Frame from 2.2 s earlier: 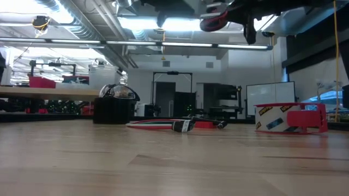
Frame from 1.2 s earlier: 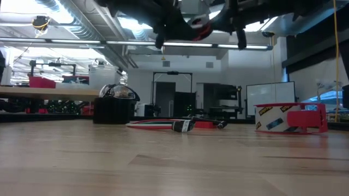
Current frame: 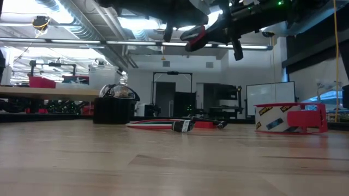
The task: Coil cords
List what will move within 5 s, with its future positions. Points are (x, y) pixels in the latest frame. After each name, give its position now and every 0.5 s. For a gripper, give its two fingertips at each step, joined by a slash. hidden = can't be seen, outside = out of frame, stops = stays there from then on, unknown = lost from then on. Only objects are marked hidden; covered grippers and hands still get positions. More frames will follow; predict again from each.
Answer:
black spool of red wire: (196, 39) (197, 42) (198, 46) (202, 43) (207, 36) (210, 31) (211, 30) (212, 30) (211, 24) (201, 41) (177, 96)
robot's left gripper: (209, 21)/(209, 21) (218, 27)/(218, 27) (213, 27)/(213, 27) (202, 32)/(202, 32) (198, 38)/(198, 38) (199, 36)/(200, 34) (198, 35)/(199, 33) (197, 34)/(197, 32) (199, 28)/(199, 26) (200, 23)/(200, 23) (197, 33)/(197, 33)
robot's right gripper: (199, 39)/(199, 39) (199, 44)/(199, 44) (198, 44)/(198, 44) (203, 44)/(203, 44) (207, 35)/(207, 35) (209, 29)/(209, 29) (210, 32)/(210, 32) (210, 32)/(210, 32) (209, 24)/(209, 24) (207, 19)/(207, 19) (207, 13)/(207, 21)

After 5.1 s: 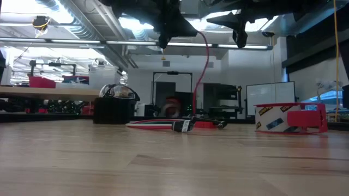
black spool of red wire: (172, 107) (165, 109) (160, 109) (161, 109) (161, 109) (164, 110) (166, 110) (169, 111) (167, 111) (165, 112) (163, 112)
robot's left gripper: (196, 33)/(196, 33) (194, 37)/(194, 37) (193, 40)/(193, 40) (195, 36)/(195, 36) (196, 31)/(196, 31) (195, 11)/(195, 11) (192, 25)/(193, 20) (161, 65)/(164, 64) (124, 90)/(127, 89) (157, 75)/(161, 75) (158, 101)/(162, 98)
robot's right gripper: (207, 13)/(207, 21) (210, 8)/(210, 16) (212, 40)/(214, 45) (196, 65)/(197, 70) (176, 83)/(178, 87) (175, 98)/(177, 101) (174, 100)/(177, 104) (175, 101)/(177, 104) (178, 104)/(180, 107) stops

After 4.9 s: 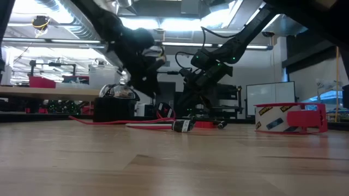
black spool of red wire: (163, 112) (163, 112) (163, 112) (163, 112) (163, 112) (164, 112) (164, 111) (163, 109) (162, 92) (157, 49) (149, 25)
robot's left gripper: (156, 98)/(160, 96) (161, 103)/(164, 101) (162, 93)/(163, 93) (147, 100)/(151, 99) (150, 109)/(154, 106) (156, 106)/(160, 104) (156, 111)/(160, 108) (157, 109)/(157, 109) (155, 91)/(155, 91) (148, 47)/(148, 47) (145, 4)/(145, 4)
robot's right gripper: (177, 104)/(180, 107) (177, 103)/(180, 107) (178, 104)/(181, 108) (178, 104)/(181, 108) (177, 103)/(180, 106) (177, 102)/(179, 106) (175, 100)/(178, 104) (177, 101)/(180, 105) (179, 101)/(182, 106) (188, 54)/(190, 59) (193, 32)/(194, 39)

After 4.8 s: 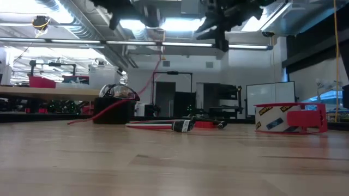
black spool of red wire: (151, 19) (146, 34) (144, 47) (144, 44) (140, 42) (142, 42) (146, 44) (156, 49) (159, 38) (161, 38) (178, 45)
robot's left gripper: (144, 18)/(144, 18) outside outside outside outside outside outside outside outside (151, 38)/(151, 38) (168, 46)/(168, 46)
robot's right gripper: (196, 32)/(197, 38) (177, 24)/(179, 31) (173, 23)/(175, 31) (158, 24)/(159, 33) (158, 19)/(159, 28) (158, 12)/(159, 22) (158, 16)/(159, 22) (159, 18)/(159, 20) (183, 22)/(183, 23) (190, 6)/(190, 6) (189, 0)/(189, 0)

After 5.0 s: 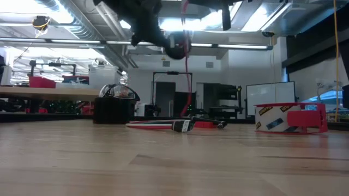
black spool of red wire: (178, 45) (187, 28) (179, 29) (171, 31) (165, 30) (165, 29) (164, 29) (165, 22) (170, 20) (171, 20) (174, 21)
robot's left gripper: (168, 46)/(168, 46) (180, 29)/(180, 29) (180, 25)/(180, 25) (161, 26)/(161, 26) (155, 32)/(155, 32) (155, 34)/(155, 34) (154, 36)/(154, 36) (156, 34)/(156, 34) (167, 34)/(167, 34) (169, 32)/(169, 32) (176, 24)/(176, 24)
robot's right gripper: (189, 0)/(189, 0) (179, 14)/(179, 14) (175, 27)/(175, 28) (182, 43)/(182, 44) (183, 30)/(183, 31) (180, 20)/(180, 21) (181, 26)/(181, 26) (176, 4)/(176, 5) (175, 1)/(175, 2) (175, 2)/(175, 3) outside

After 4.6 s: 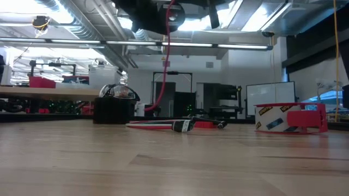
black spool of red wire: (171, 20) (175, 21) (179, 22) (182, 24) (182, 32) (181, 39) (176, 37) (167, 21) (161, 12) (160, 15) (159, 17)
robot's left gripper: (170, 31)/(170, 31) (176, 24)/(176, 24) (181, 13)/(181, 13) (183, 7)/(183, 7) (183, 8)/(183, 8) (182, 5)/(182, 5) outside (165, 15)/(165, 15) (154, 29)/(154, 29) (152, 32)/(152, 32) (154, 37)/(154, 37)
robot's right gripper: (175, 2)/(175, 3) outside outside/(173, 0) outside/(173, 6) (168, 20)/(170, 25) (175, 39)/(177, 43) (181, 49)/(181, 49) (186, 48)/(186, 49) (187, 45)/(188, 46) (183, 27)/(183, 28) (174, 2)/(174, 4)

